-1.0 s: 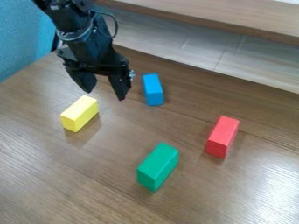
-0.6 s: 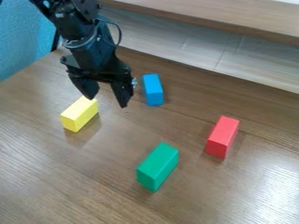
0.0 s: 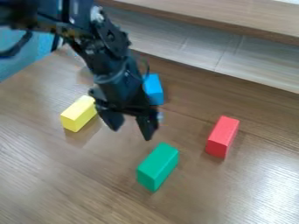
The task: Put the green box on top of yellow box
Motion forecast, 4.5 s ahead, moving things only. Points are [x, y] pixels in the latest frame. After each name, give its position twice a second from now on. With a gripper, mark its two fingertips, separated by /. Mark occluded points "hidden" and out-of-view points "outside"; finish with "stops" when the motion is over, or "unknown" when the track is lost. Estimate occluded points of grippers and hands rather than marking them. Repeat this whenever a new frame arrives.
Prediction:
green box: [158, 166] [158, 167] [157, 167] [151, 162] [117, 127] [77, 102] [70, 98] [72, 103] stops
black robot gripper: [115, 131]/[148, 140] [133, 156]/[166, 170] [138, 168]/[166, 182] [135, 168]/[161, 179] [103, 134]/[128, 141] [64, 110]/[90, 113] [56, 108]/[82, 110] [58, 112]/[84, 114] [56, 107]/[89, 107] [55, 84]/[88, 84]

